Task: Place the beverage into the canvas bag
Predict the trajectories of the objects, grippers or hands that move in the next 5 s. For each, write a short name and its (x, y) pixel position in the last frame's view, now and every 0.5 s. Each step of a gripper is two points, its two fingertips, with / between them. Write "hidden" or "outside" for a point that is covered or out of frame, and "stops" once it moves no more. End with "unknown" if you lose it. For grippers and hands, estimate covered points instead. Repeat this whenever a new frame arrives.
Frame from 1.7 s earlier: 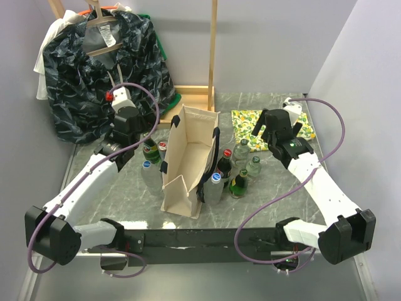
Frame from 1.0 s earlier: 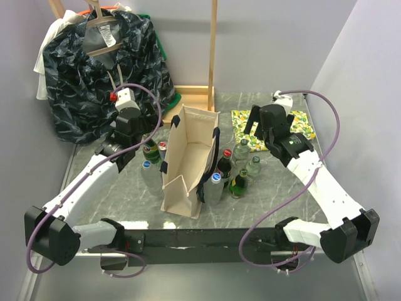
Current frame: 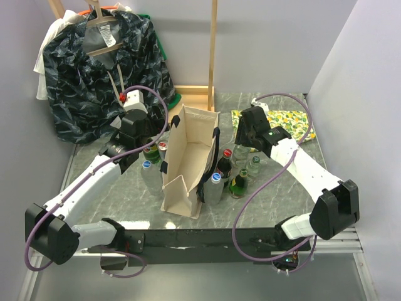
clear glass bottle with green cap: (241, 154) (241, 154) (241, 154) (241, 154) (241, 154) (245, 151) (248, 144) (245, 133) (241, 122) (236, 110) (222, 110)
robot's left gripper: (145, 123)/(166, 118) (145, 123)/(166, 118) (146, 124)/(167, 119) (149, 123)/(170, 120) (154, 125)/(174, 123) (166, 132)/(178, 132) (173, 133)/(173, 133) (177, 131)/(177, 131) stops
robot's right gripper: (238, 140)/(249, 141) (238, 142)/(247, 144) (241, 143)/(247, 144) (241, 144)/(248, 145) (242, 144)/(248, 145) (248, 140)/(254, 141) (250, 133)/(256, 135) (252, 123)/(259, 124) (255, 109)/(262, 110) (245, 89)/(253, 90) (217, 85)/(224, 84)

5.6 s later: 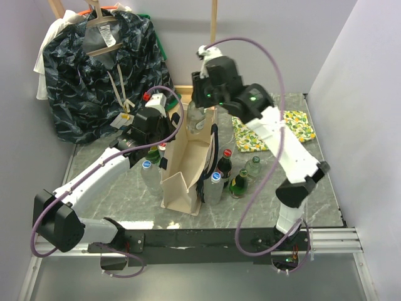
clear glass bottle with green cap: (197, 115) (195, 126) (194, 131) (189, 132) (188, 137) stops
robot's right gripper: (193, 97)/(200, 95) (190, 114)/(196, 113) (189, 117)/(196, 116) (186, 117)/(192, 116) (185, 124)/(191, 123) (184, 124)/(190, 123) (184, 123)/(190, 123) (181, 126)/(191, 125) (181, 127)/(192, 126) (182, 113)/(194, 114) (187, 115)/(200, 115)

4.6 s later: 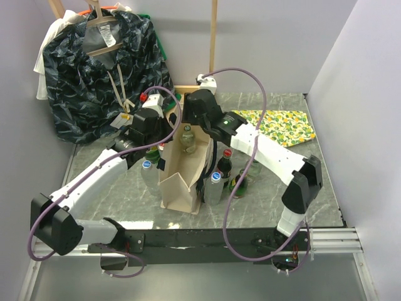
robot's left gripper: (172, 131)/(173, 131) (167, 130)/(174, 129) (154, 128)/(169, 126) (147, 135)/(163, 131) (152, 141)/(168, 138) (153, 143)/(169, 140) (156, 146)/(172, 143) (157, 146)/(173, 143) (158, 146)/(171, 144) stops
robot's right gripper: (183, 113)/(196, 113) (189, 115)/(203, 115) (195, 119)/(210, 119) (207, 125)/(222, 125) (209, 128)/(225, 129) (210, 130)/(225, 130) (210, 132)/(226, 132) (210, 132)/(225, 133) (209, 133)/(224, 134) stops

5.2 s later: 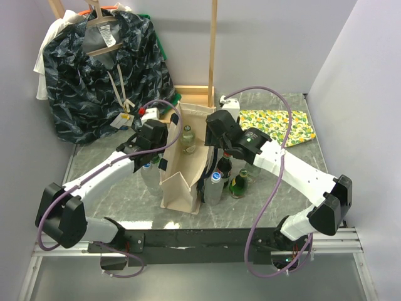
silver and blue drink can: (162, 152) (161, 150) (159, 146) (158, 140) (155, 132) (150, 125) (156, 120) (175, 121) (193, 126) (200, 131) (203, 134)
robot's left gripper: (156, 144)/(169, 142) (156, 142)/(169, 140) (153, 134)/(166, 132) (148, 128)/(162, 127) (143, 121)/(158, 119) (136, 113)/(151, 112) (138, 105)/(153, 104) (162, 105)/(176, 106) (183, 109)/(196, 111) (193, 119)/(206, 121) (197, 119)/(209, 121)
robot's right gripper: (209, 137)/(223, 137) (211, 138)/(225, 139) (215, 138)/(225, 138) (218, 138)/(222, 138) (220, 138)/(220, 138) stops

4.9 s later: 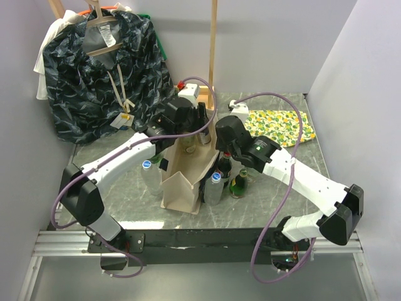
silver and blue drink can: (203, 134) (202, 134) (202, 136) (202, 138) (202, 140) stops
robot's left gripper: (196, 120)/(209, 121) (196, 120)/(208, 122) (197, 124)/(209, 127) (198, 126)/(209, 129) (198, 128)/(209, 131) (198, 128)/(209, 131) (198, 129)/(210, 131) (198, 129)/(209, 132) (196, 128)/(209, 131) (194, 127)/(209, 129) (193, 122)/(209, 124)

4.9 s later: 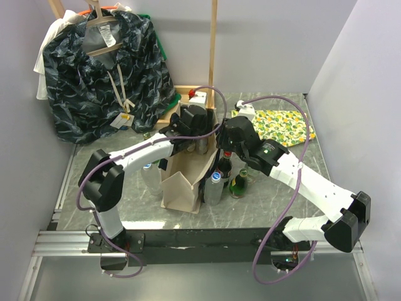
robot's left gripper: (193, 122)/(209, 124) (190, 118)/(208, 121) (181, 113)/(201, 116) (166, 126)/(189, 130) (158, 130)/(180, 131) (160, 134)/(181, 135) stops
robot's right gripper: (218, 137)/(226, 138) (219, 135)/(227, 136) (223, 135)/(236, 135) (227, 141)/(242, 141) (225, 145)/(240, 144) (217, 156)/(232, 153) (221, 155)/(233, 153) (223, 154)/(229, 153) (223, 153)/(229, 152) stops

